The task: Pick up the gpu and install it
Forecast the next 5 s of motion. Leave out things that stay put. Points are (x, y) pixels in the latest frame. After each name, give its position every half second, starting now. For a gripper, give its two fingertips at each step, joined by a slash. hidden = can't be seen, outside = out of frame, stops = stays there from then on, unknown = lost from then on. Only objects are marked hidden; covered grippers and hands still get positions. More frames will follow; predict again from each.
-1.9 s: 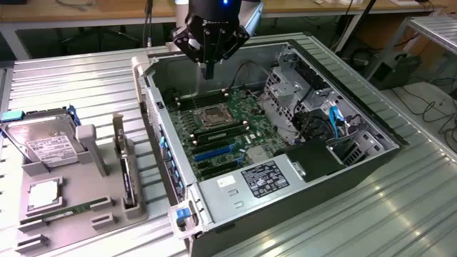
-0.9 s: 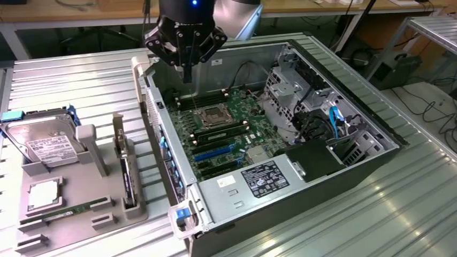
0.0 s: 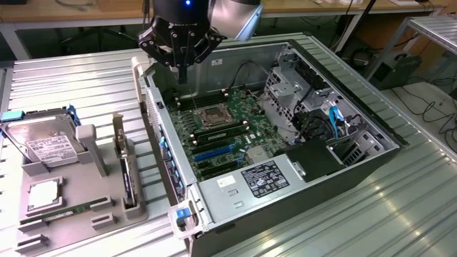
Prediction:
gripper: (182, 79)/(182, 79) (179, 80)/(178, 80) (174, 81)/(174, 81) (170, 81)/(170, 81) (166, 82)/(166, 82) (162, 83)/(161, 83) (158, 83)/(157, 84) (154, 84)/(153, 84) (149, 85)/(149, 85) (146, 86)/(145, 86) (142, 89)/(141, 89)

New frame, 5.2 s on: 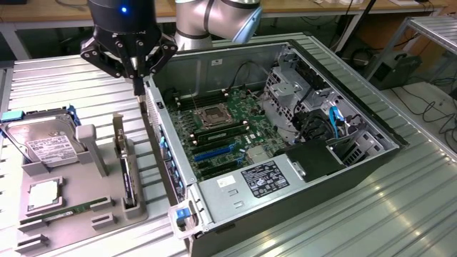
gripper: (141, 90)/(140, 90) (138, 93)/(138, 94) (137, 97)/(137, 97) (137, 100)/(136, 100) (136, 103)/(136, 103) (135, 106)/(135, 106) (133, 109)/(133, 109) (133, 112)/(133, 112) (133, 115)/(132, 115) (133, 118)/(132, 118) (133, 119)/(132, 119)

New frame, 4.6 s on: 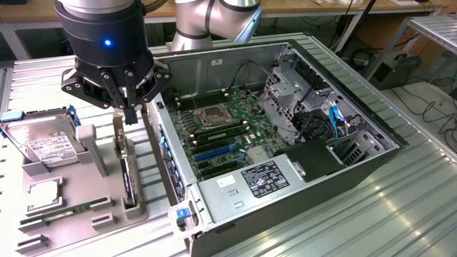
gripper: (133, 118)/(132, 118) (133, 120)/(132, 120) (133, 120)/(132, 120) (133, 120)/(132, 120) (133, 120)/(132, 120) (139, 119)/(125, 121) (141, 119)/(122, 122) (138, 122)/(120, 125) (136, 125)/(118, 129) (136, 129)/(118, 132) (135, 133)/(118, 136)

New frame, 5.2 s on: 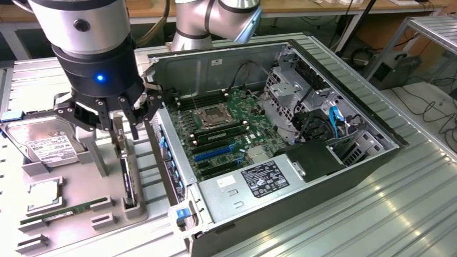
gripper: (135, 134)/(117, 138) (135, 138)/(118, 142) (135, 141)/(118, 145) (135, 145)/(118, 149) (135, 148)/(119, 152) (135, 151)/(119, 155) (135, 154)/(119, 158) (135, 156)/(119, 160) (134, 157)/(118, 161) stops

